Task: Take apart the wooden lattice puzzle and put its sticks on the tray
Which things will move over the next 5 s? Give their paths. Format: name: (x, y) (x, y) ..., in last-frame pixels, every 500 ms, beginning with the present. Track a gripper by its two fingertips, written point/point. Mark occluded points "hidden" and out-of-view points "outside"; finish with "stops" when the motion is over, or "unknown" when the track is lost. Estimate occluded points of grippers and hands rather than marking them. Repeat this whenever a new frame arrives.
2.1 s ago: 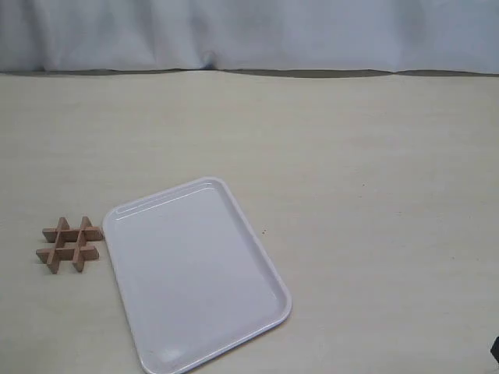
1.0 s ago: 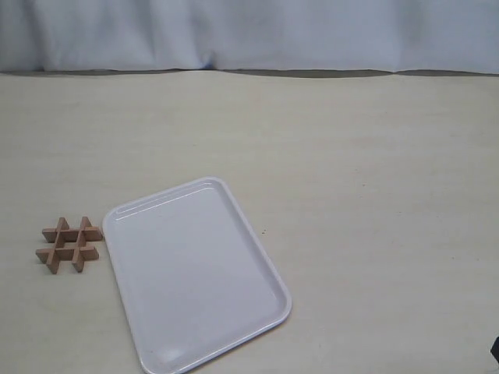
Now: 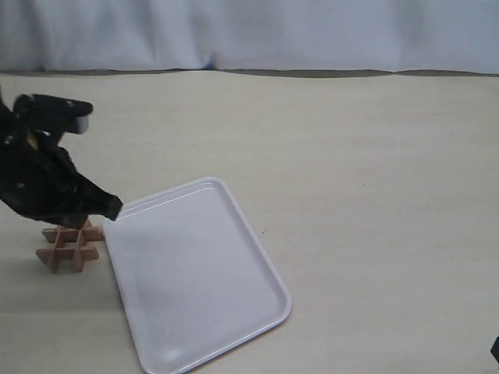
notched wooden stick: (58, 245) (58, 245) (58, 245) (58, 245) (58, 245) (58, 245) (62, 245) (63, 235) (75, 221) (148, 224) (188, 225)
robot's left gripper: (79, 223)/(80, 223) (26, 259)/(26, 259) (30, 254)/(48, 257) (32, 258)/(62, 263) (37, 267)/(66, 271) (45, 265)/(63, 267) (51, 266)/(56, 267) (51, 267)/(55, 267) (45, 229)/(48, 229) (179, 240)/(182, 241) (169, 226)/(203, 238)

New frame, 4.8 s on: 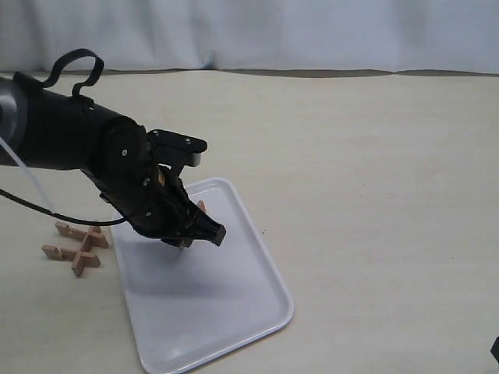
notched wooden stick: (192, 225) (182, 226) stops
notched wooden stick: (86, 248) (86, 248) (86, 248) (86, 248) (86, 248) (86, 248) (86, 248) (90, 246) (89, 237) (144, 219) (182, 213)
notched wooden stick: (81, 235) (81, 235) (81, 235) (81, 235) (81, 235) (81, 235) (81, 235) (87, 235) (88, 232) (88, 239) (88, 244)
robot's left gripper: (176, 237)/(192, 244) (99, 216)/(129, 232) (47, 265)/(80, 279) (51, 266)/(83, 273) (58, 258)/(89, 266) (63, 271)/(94, 279) (68, 269)/(97, 276) (79, 270)/(86, 272) (78, 255)/(82, 256) (94, 208)/(98, 209) (189, 247)/(192, 248)

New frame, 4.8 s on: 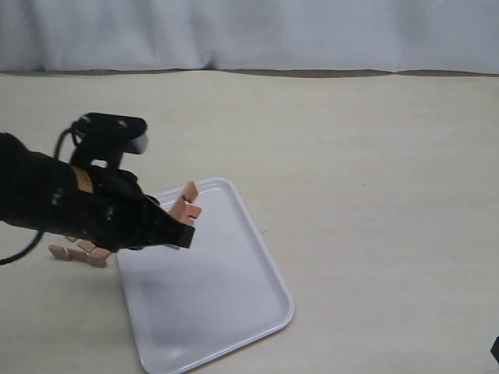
notched wooden stick: (178, 209) (189, 220) (201, 231) (211, 240) stops
notched wooden stick: (78, 256) (78, 256) (78, 256) (78, 256) (78, 256) (78, 256) (78, 256) hidden hidden (81, 268) (85, 264)
robot's left gripper: (164, 230)/(167, 231) (196, 243)/(207, 246) (79, 215)/(125, 232) (41, 236)/(95, 256) (25, 234)/(89, 251) (45, 238)/(105, 254) (43, 240)/(103, 256) (45, 246)/(105, 259) (49, 247)/(109, 258) (49, 251)/(107, 265) (52, 245)/(103, 272)

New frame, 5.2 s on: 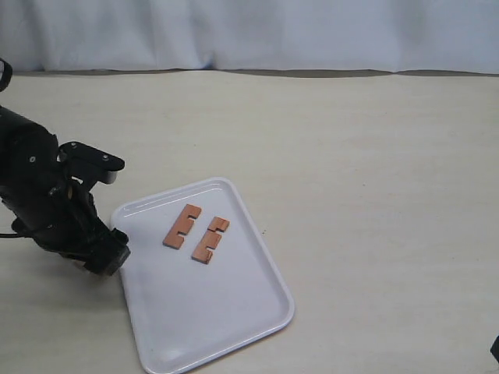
notched wooden stick: (87, 262) (90, 263) (93, 264) hidden (89, 271) (91, 279) (89, 280) (88, 280) (115, 252) (183, 258) (185, 277)
white plastic tray: (200, 274) (205, 275) (210, 276) stops
robot's left gripper: (62, 243)/(112, 270) (72, 247)/(121, 273) (72, 245)/(120, 272) (68, 241)/(116, 269) (72, 245)/(119, 272) (77, 248)/(111, 269) (65, 256)/(116, 274) (79, 275)/(100, 278) (88, 251)/(110, 255) (188, 251)/(207, 258) (184, 248)/(212, 260)

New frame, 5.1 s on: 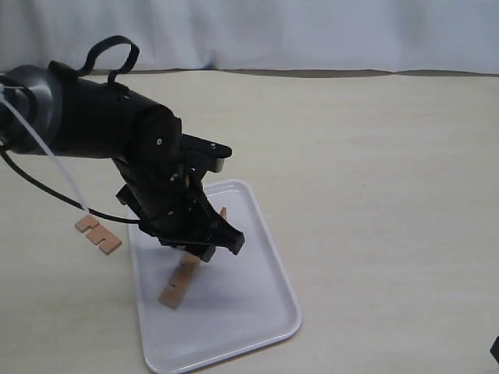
robot's left gripper: (180, 244)/(212, 259) (78, 170)/(116, 184) (47, 202)/(92, 219) (64, 211)/(114, 245) (78, 214)/(124, 247) (79, 214)/(126, 246) (68, 220)/(115, 251) (77, 222)/(122, 254) (74, 221)/(119, 252) (83, 219)/(127, 249) (73, 223)/(117, 250)

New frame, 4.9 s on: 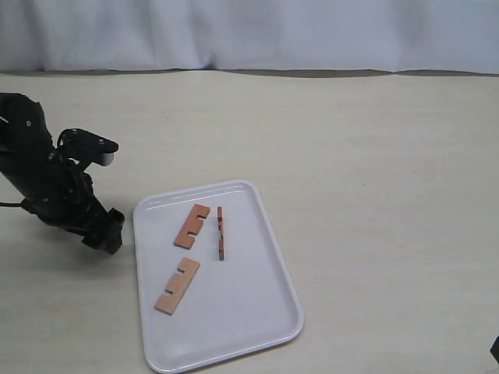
notched wooden stick: (221, 233) (221, 233) (221, 233) hidden hidden hidden (235, 245) stops
notched wooden stick: (178, 286) (178, 286) (178, 286) (178, 286) (175, 289) (171, 292) (167, 296) stops
notched wooden stick: hidden hidden (130, 206) hidden hidden hidden (203, 263) stops
robot's left gripper: (71, 224)/(116, 251) (77, 222)/(114, 245) (97, 190)/(135, 216) (201, 219)/(234, 261) (206, 209)/(239, 250) (200, 198)/(241, 252) (89, 189)/(91, 191) outside outside outside outside

